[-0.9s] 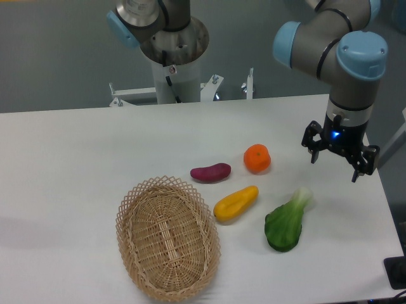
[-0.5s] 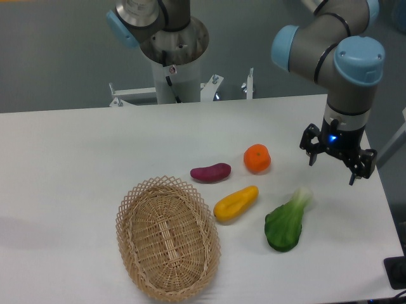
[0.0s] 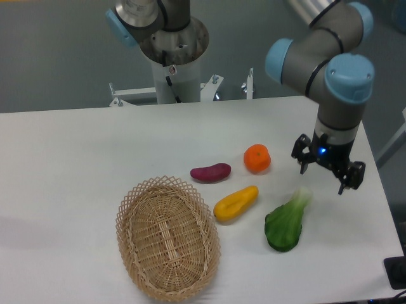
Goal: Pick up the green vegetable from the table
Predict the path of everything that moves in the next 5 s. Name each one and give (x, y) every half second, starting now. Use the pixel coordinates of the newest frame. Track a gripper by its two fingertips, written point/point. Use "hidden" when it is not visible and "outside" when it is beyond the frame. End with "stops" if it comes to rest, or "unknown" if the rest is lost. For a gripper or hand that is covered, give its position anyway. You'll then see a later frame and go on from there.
green bok choy: (287, 222) (287, 222) (287, 222) (287, 222) (287, 222) (292, 228) (297, 234) (298, 238) (286, 235) (268, 236) (256, 237)
gripper: (341, 187)/(306, 169) (331, 213)/(299, 194) (323, 210)/(294, 190) (316, 208)/(289, 187) (311, 208)/(285, 188) (305, 206)/(294, 197) (309, 206)/(302, 201) (319, 216)/(310, 212) (306, 207)/(295, 204) (285, 208)/(274, 205) (272, 210)/(261, 206)

